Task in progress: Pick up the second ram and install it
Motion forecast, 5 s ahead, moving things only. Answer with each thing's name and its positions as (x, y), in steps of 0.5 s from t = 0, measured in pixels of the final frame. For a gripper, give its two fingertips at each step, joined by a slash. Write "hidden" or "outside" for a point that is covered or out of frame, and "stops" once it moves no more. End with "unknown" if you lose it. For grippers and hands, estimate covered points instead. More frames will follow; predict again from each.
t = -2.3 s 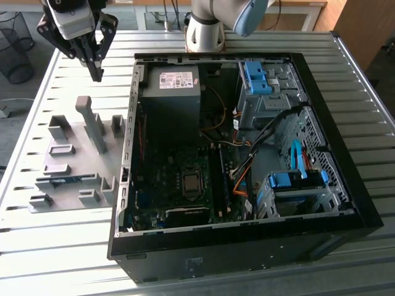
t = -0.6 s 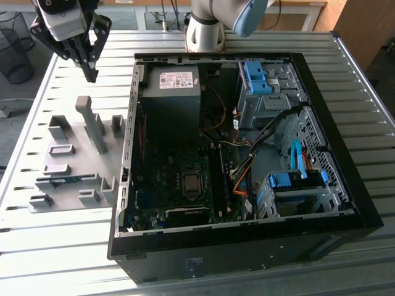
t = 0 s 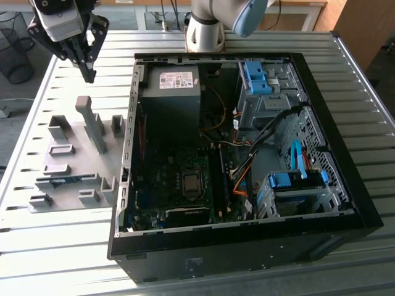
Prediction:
black two-finger gripper: (88, 82)/(92, 82) (85, 82)/(90, 82) (84, 83)/(88, 83) (82, 83)/(86, 83) (81, 84)/(85, 84) (79, 84)/(83, 84) (76, 85)/(81, 85) (74, 86)/(78, 86) (71, 86)/(76, 86) (70, 90)/(74, 90) (67, 95)/(71, 95)

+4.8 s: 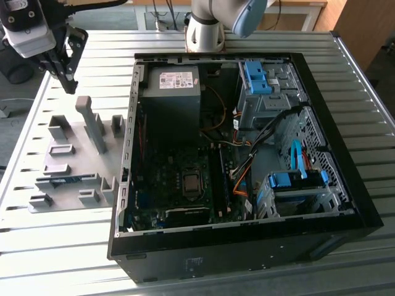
black two-finger gripper: (68, 93)/(73, 93) (64, 97)/(68, 97) (59, 100)/(63, 100) (54, 101)/(59, 101) (49, 102)/(54, 102) (44, 102)/(49, 103) stops

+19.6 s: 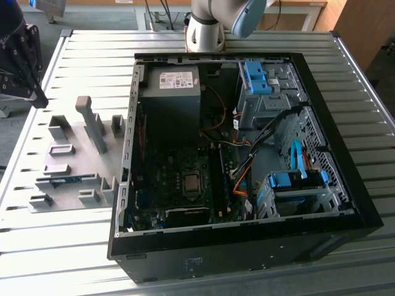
black two-finger gripper: (41, 107)/(44, 103) (41, 108)/(44, 103) (41, 108)/(44, 104) (41, 109)/(44, 104) (41, 111)/(45, 103) (41, 112)/(46, 103) (41, 113)/(46, 103) stops

